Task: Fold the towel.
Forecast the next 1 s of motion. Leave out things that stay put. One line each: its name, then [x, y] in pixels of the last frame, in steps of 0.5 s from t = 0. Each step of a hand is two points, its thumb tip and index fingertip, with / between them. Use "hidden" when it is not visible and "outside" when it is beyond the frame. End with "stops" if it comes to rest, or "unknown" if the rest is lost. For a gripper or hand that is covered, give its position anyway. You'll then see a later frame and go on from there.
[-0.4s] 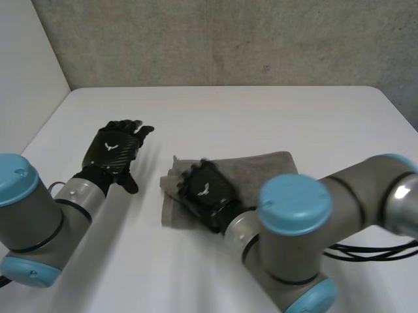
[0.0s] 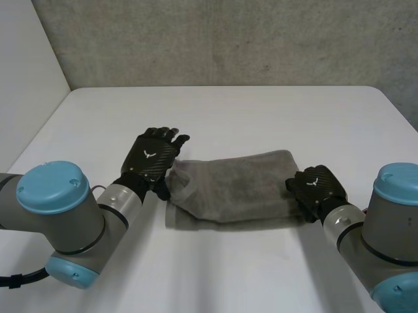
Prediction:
gray towel: [233, 191] [205, 191] [208, 198]
left robot hand: [166, 197]/[187, 137] [143, 177]/[160, 109] [159, 172]/[167, 106]
right robot hand: [297, 201]/[288, 185] [162, 220]/[153, 211] [242, 197]/[212, 137]

